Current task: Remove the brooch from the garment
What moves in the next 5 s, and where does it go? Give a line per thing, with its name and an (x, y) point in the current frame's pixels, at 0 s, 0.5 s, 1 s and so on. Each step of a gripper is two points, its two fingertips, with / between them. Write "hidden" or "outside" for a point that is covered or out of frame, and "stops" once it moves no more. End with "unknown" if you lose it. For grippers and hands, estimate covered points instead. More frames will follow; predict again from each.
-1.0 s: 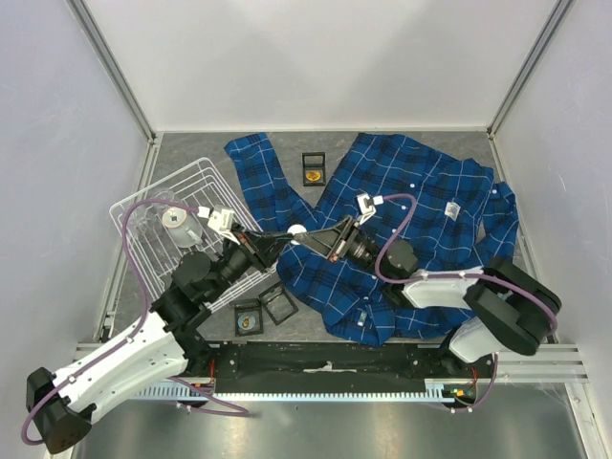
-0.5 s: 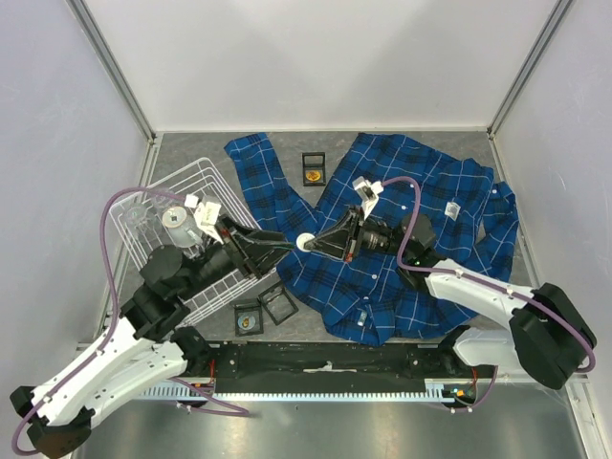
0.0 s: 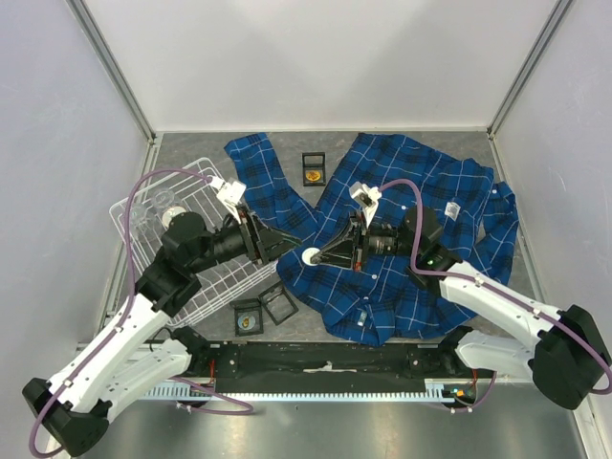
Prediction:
round brooch with white back and blue face: (311, 256) (310, 254) (310, 252) (287, 268) (285, 278) (286, 279) (285, 280) (296, 279) (292, 299) (283, 305) (278, 305)
left gripper: (298, 245)/(301, 241) (302, 250)/(303, 246) (305, 254)/(305, 250) (284, 270)/(284, 266) (282, 279)/(282, 275) (282, 280)/(283, 276) (281, 281)/(282, 277) (271, 267)/(274, 263) (262, 251)/(266, 246) stops
right gripper: (312, 261)/(313, 256) (316, 267)/(319, 253) (319, 273)/(325, 251) (303, 301)/(313, 274) (290, 298)/(297, 282) (280, 290)/(286, 282) (281, 287)/(286, 281) (294, 282)/(296, 277) (292, 299)/(293, 294) (283, 305)/(285, 301) (279, 305)/(281, 300)

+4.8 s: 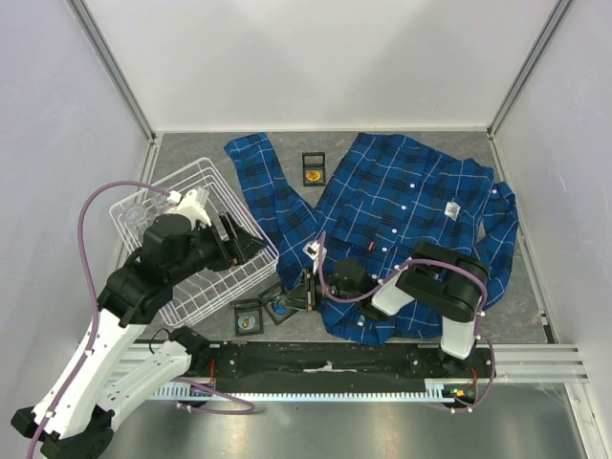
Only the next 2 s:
right gripper: (280, 305)/(282, 300) (278, 305)/(280, 300) (278, 306)/(280, 300) (282, 301)/(283, 293) (331, 276)/(329, 259)

